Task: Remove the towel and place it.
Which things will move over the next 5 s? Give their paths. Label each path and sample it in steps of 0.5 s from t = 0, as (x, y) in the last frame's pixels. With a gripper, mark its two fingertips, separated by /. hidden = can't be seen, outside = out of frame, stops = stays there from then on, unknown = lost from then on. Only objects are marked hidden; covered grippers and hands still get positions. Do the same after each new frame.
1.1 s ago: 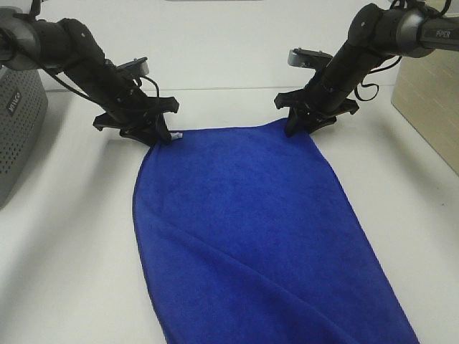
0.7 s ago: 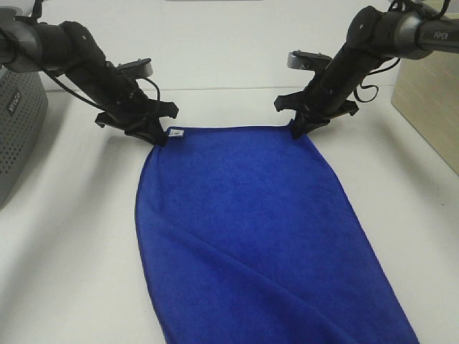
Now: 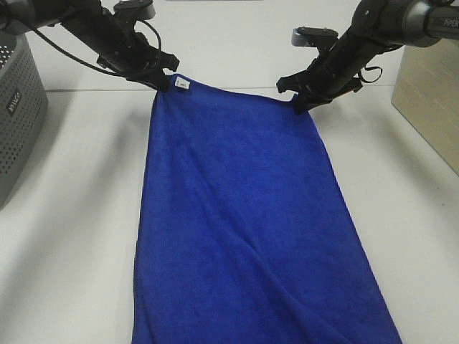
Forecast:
left gripper: (164, 91)/(169, 87) (169, 80)/(175, 74) (175, 76)/(182, 70) (182, 82)/(187, 77) (187, 86)/(191, 82) (188, 88)/(192, 84) (188, 90)/(193, 86) (187, 93)/(192, 88) (182, 96)/(193, 89) outside outside
right gripper: (299, 114)/(295, 110) (291, 90)/(286, 85) (285, 76)/(281, 71) (285, 79)/(281, 74) (285, 82)/(281, 77) (284, 85)/(281, 81) (284, 88)/(281, 84) (291, 94)/(280, 88) (294, 96)/(282, 86) outside outside

